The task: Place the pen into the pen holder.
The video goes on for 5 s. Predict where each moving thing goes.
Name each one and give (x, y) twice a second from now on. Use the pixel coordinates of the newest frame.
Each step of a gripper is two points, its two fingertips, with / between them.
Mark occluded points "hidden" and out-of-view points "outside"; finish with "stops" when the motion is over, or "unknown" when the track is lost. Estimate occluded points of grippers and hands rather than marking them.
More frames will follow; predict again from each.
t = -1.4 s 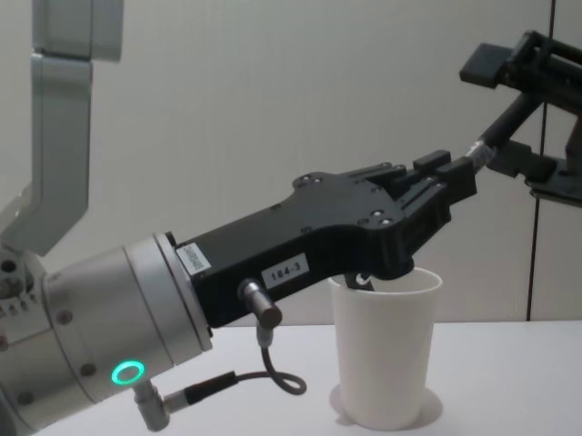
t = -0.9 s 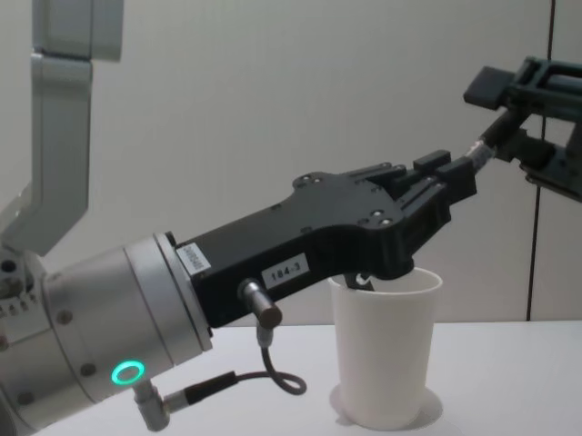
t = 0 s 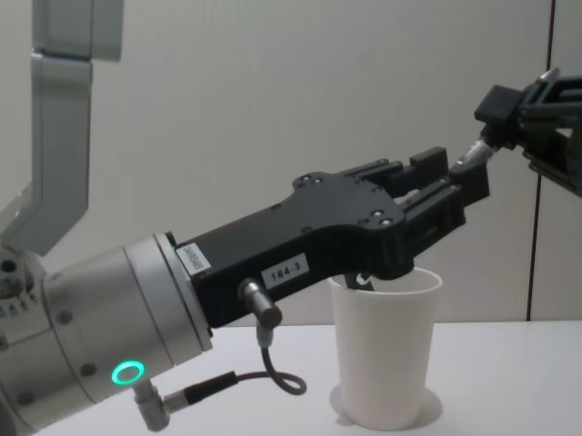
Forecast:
black and silver pen: (457, 175) (460, 174) (478, 170) (505, 155) (511, 124) (491, 109) (459, 129) (431, 167) (415, 211) (407, 291) (406, 333)
left gripper: (443, 162)/(480, 179) (426, 158)/(506, 185) (415, 156)/(517, 190) stops
right gripper: (484, 107)/(491, 133) (486, 107)/(493, 133) (500, 106)/(508, 132) (523, 92)/(531, 118) (524, 61)/(532, 85) (493, 54)/(505, 70) (455, 82)/(470, 86) (424, 125)/(442, 123) (408, 173)/(425, 170) (393, 194)/(420, 182) (378, 196)/(437, 171)

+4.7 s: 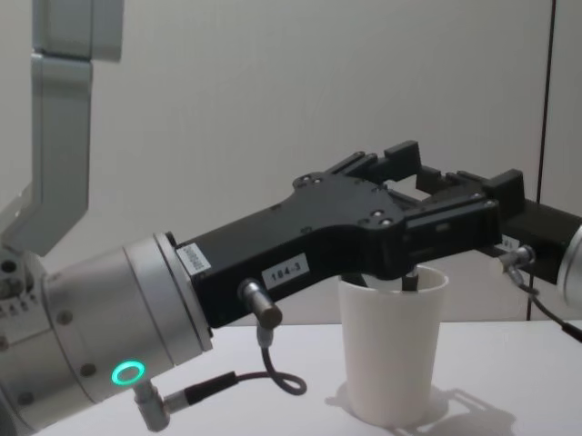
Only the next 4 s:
left gripper: (415, 156)/(517, 190) (415, 156)/(517, 190) (392, 165)/(490, 196) (370, 174)/(464, 203) (324, 185)/(414, 212) (271, 192)/(358, 219) (218, 193)/(303, 221) (206, 192)/(291, 219) (206, 192)/(291, 219)
right gripper: (387, 196)/(421, 178) (373, 195)/(447, 166) (424, 208)/(503, 186) (476, 221)/(558, 207) (496, 234)/(578, 221) (501, 239)/(580, 226) stops

